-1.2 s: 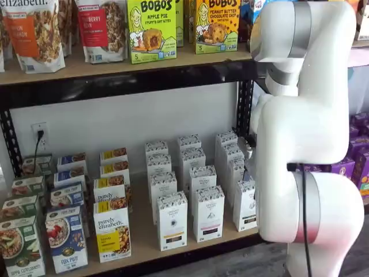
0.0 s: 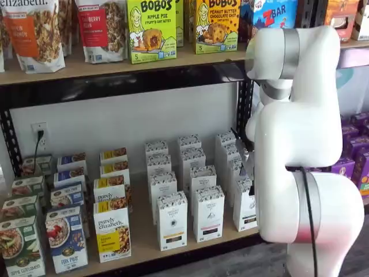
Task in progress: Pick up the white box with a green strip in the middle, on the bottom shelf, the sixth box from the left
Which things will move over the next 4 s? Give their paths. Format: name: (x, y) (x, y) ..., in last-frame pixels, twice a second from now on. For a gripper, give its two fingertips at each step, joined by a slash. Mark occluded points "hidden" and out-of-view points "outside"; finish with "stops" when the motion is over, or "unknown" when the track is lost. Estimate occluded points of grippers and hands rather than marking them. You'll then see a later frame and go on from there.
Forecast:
white box with green strip: (247, 205) (247, 205) (247, 205) (247, 206) (248, 206) (248, 206) (250, 214) (251, 226) (250, 231)
robot gripper: (252, 195)/(247, 181) (251, 196)/(246, 183) (251, 200)/(246, 187) (251, 203)/(247, 192) (251, 203)/(247, 193) (251, 204)/(247, 195) (253, 210)/(249, 201) (254, 222)/(250, 212) (253, 227)/(249, 218)

